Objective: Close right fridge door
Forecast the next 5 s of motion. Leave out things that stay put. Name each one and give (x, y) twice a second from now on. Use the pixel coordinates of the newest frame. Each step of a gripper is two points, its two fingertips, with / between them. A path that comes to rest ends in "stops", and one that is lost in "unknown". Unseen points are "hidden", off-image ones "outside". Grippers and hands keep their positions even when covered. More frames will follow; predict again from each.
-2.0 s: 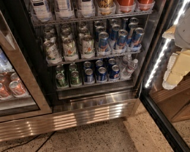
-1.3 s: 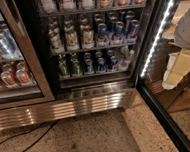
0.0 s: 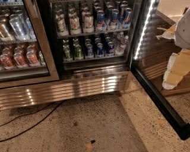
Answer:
steel-framed glass fridge door: (165, 58) (139, 46) (102, 43) (71, 42) (71, 42) (73, 44) (75, 46) (76, 48) (76, 49) (76, 51) (77, 51)
robot gripper: (163, 36)/(166, 88) (163, 36)/(166, 88) (163, 36)/(166, 88) (162, 38)/(165, 87) (161, 42)/(163, 83) (160, 48)/(162, 75) (160, 54)/(160, 68) (160, 57)/(160, 62) (159, 53)/(160, 58) (159, 50)/(161, 54) (159, 44)/(162, 47)

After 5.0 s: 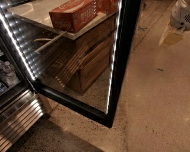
steel-framed glass fridge door: (77, 51) (77, 51) (77, 51) (77, 51) (76, 51) (75, 52) (76, 51) (75, 53) (87, 55) (105, 58) (123, 61)
robot gripper: (159, 44)/(162, 47) (156, 44)/(159, 47) (148, 47)/(151, 50) (145, 46)/(148, 48) (140, 45)/(142, 47) (136, 44)/(139, 46) (135, 43)/(138, 45) (135, 33)/(138, 35) (132, 32)/(135, 34) (128, 36)/(131, 38) (124, 40)/(126, 42)

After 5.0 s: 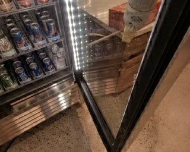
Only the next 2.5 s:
steel-framed glass fridge door: (123, 61) (128, 59) (73, 49) (95, 48) (138, 49) (138, 52)

